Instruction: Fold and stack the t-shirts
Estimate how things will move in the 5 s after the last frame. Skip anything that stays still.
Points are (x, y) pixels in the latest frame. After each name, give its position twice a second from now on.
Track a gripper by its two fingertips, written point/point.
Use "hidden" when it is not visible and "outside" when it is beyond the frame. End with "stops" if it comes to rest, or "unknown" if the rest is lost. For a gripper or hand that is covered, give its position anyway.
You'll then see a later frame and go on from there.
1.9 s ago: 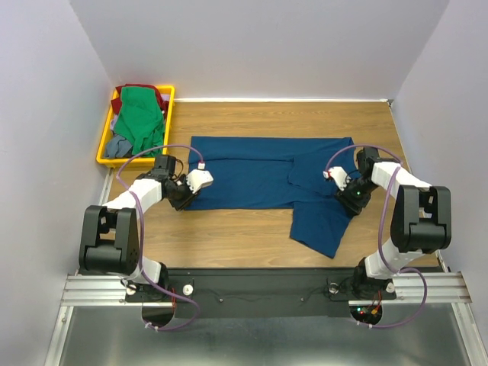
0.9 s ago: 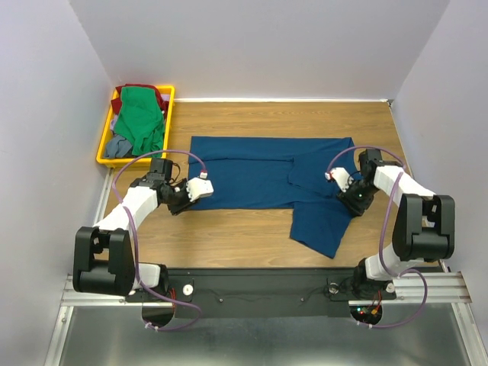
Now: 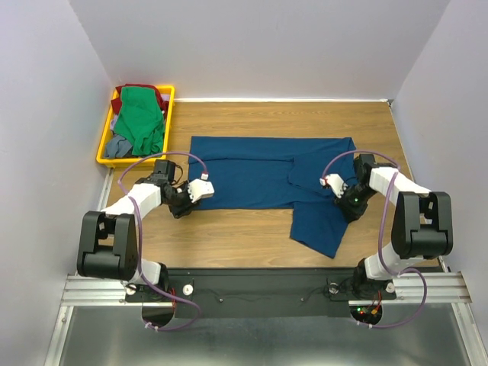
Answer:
dark blue t-shirt: (281, 183) (282, 185) (282, 187) (281, 184) (280, 178) (280, 176) (279, 174) stops
robot's left gripper: (187, 203)/(190, 213) (187, 208)/(187, 208) (184, 218)/(184, 218) (187, 200)/(187, 200) (187, 184)/(187, 184) (189, 176)/(189, 176) (189, 173)/(189, 173) (189, 171)/(189, 171) (187, 160)/(191, 166) (234, 157)/(238, 168) (223, 166)/(228, 173)
robot's right gripper: (347, 221)/(348, 220) (350, 223)/(350, 223) (354, 216)/(354, 216) (352, 193)/(352, 193) (350, 175)/(350, 175) (348, 164)/(348, 164) (344, 169)/(344, 169) (345, 160)/(345, 160) (339, 163)/(345, 157) (353, 175)/(361, 173) (351, 181)/(359, 181)

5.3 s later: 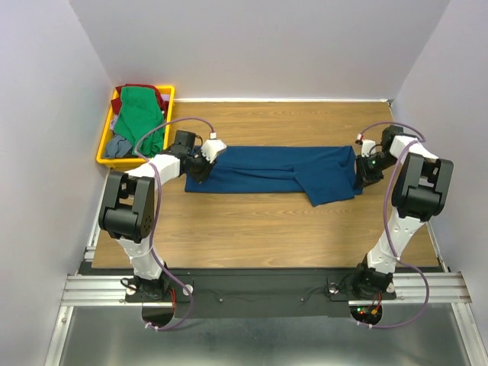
dark blue t-shirt: (278, 172) (281, 182) (278, 188) (278, 188) (278, 188) (278, 188) (278, 188) (274, 185) stops
robot's left gripper: (206, 174)/(208, 178) (203, 192)/(203, 192) (226, 180)/(228, 189) (317, 219)/(315, 230) (330, 217)/(327, 228) (322, 221)/(319, 231) (318, 224)/(317, 226) (313, 211)/(313, 211) (308, 168)/(308, 168) (301, 151)/(301, 151) (298, 159)/(298, 159)
robot's right gripper: (356, 189)/(357, 189) (365, 202)/(365, 202) (368, 190)/(375, 189) (351, 213)/(358, 213) (351, 214)/(358, 215) (351, 215)/(359, 215) (351, 215)/(351, 215) (351, 194)/(351, 194) (346, 168)/(346, 168) (339, 155)/(339, 155) (336, 155)/(336, 155)

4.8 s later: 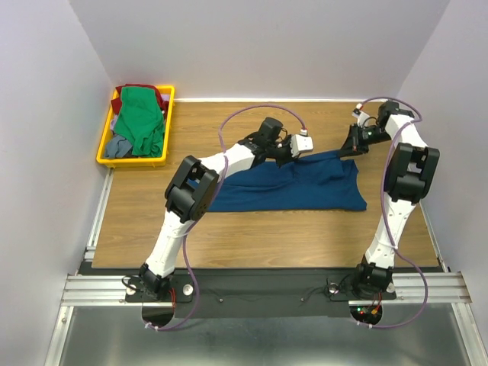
dark blue t-shirt: (275, 184) (275, 183) (275, 184) (274, 185) (274, 185) (274, 185) (274, 185) (274, 184) (275, 177) (271, 178) (266, 179)
robot's left gripper: (298, 159)/(298, 159) (292, 163)/(292, 163) (290, 163)/(290, 163) (290, 164)/(290, 164) (286, 180)/(286, 180) (277, 182)/(277, 186) (289, 167)/(290, 170) (298, 188)/(298, 188) (264, 154)/(266, 157) (215, 168)/(216, 170) (217, 189)/(217, 189)
robot's right gripper: (338, 156)/(338, 156) (331, 149)/(331, 149) (328, 155)/(328, 155) (332, 162)/(332, 162) (331, 189)/(331, 189) (332, 185)/(339, 185) (326, 180)/(329, 181) (330, 187)/(332, 187) (320, 141)/(323, 141) (313, 125)/(319, 122) (331, 117)/(341, 113)

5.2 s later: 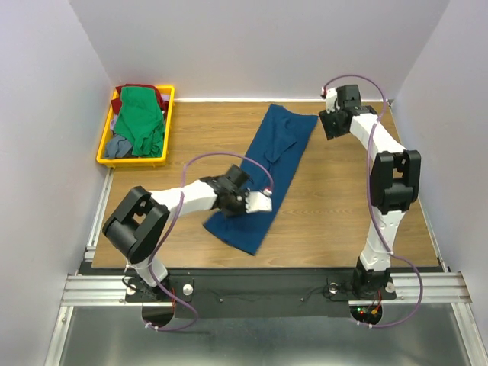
dark blue t-shirt: (265, 179) (267, 179) (270, 179) (273, 179) (274, 174) (275, 172) stops
robot's left gripper: (236, 211)/(236, 211) (255, 223)/(255, 224) (246, 197)/(246, 198) (238, 184)/(239, 185) (256, 167)/(257, 167) (255, 158)/(256, 159) (238, 151)/(240, 157) (248, 240)/(247, 247) (256, 238)/(254, 245) (254, 240)/(252, 247) (257, 236)/(254, 246)
robot's right gripper: (329, 137)/(338, 133) (303, 151)/(308, 150) (284, 153)/(288, 154) (280, 137)/(283, 138) (280, 133)/(284, 134) (277, 128)/(285, 130) (299, 136)/(312, 127) (308, 228)/(311, 215) (310, 243)/(309, 227) (306, 242)/(304, 233) (303, 235)/(303, 235)

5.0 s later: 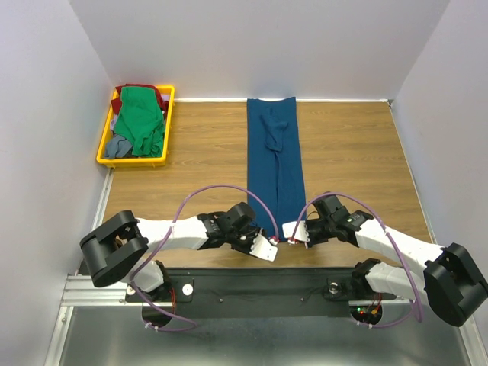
dark blue t-shirt: (277, 171) (277, 171) (277, 172) (276, 171) (275, 162) (274, 155) (274, 149) stops
robot's left gripper: (257, 236)/(254, 246) (258, 234)/(255, 244) (259, 237)/(259, 237) (258, 231)/(258, 231) (259, 201)/(259, 201) (257, 174)/(257, 174) (254, 152)/(254, 152) (255, 151)/(255, 151) (256, 142)/(256, 144) (242, 130)/(246, 136) (259, 141)/(261, 142)
robot's right gripper: (303, 235)/(303, 235) (304, 235)/(304, 235) (306, 236)/(306, 236) (308, 231)/(308, 231) (306, 198)/(306, 198) (302, 176)/(302, 176) (298, 159)/(298, 159) (299, 153)/(299, 153) (300, 150)/(300, 146) (304, 133)/(308, 127) (284, 152)/(285, 152)

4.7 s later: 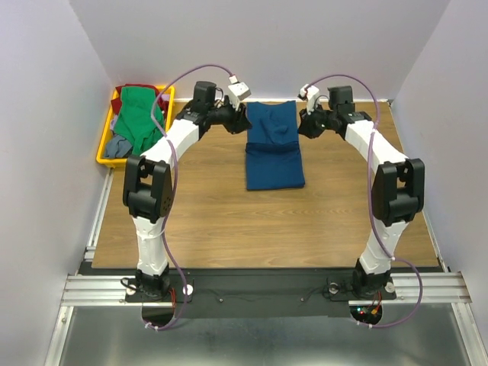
dark blue t-shirt: (274, 146) (274, 145) (274, 144) (274, 144) (275, 147) (276, 151) (277, 152) (277, 152) (276, 153) (276, 166) (277, 198)
robot's left gripper: (250, 124)/(253, 127) (262, 145)/(264, 145) (257, 145)/(259, 145) (258, 144)/(260, 145) (260, 181)/(261, 180) (253, 175)/(255, 177) (257, 181)/(259, 191) (262, 191)/(261, 201) (260, 191)/(260, 194) (262, 198)/(262, 198) (268, 238)/(268, 238)
robot's right gripper: (297, 131)/(299, 130) (281, 154)/(281, 154) (285, 149)/(286, 150) (290, 151)/(292, 152) (290, 179)/(292, 180) (300, 178)/(305, 175) (307, 202)/(310, 189) (305, 196)/(307, 182) (303, 191)/(303, 186) (307, 188)/(307, 188) (318, 210)/(318, 210)

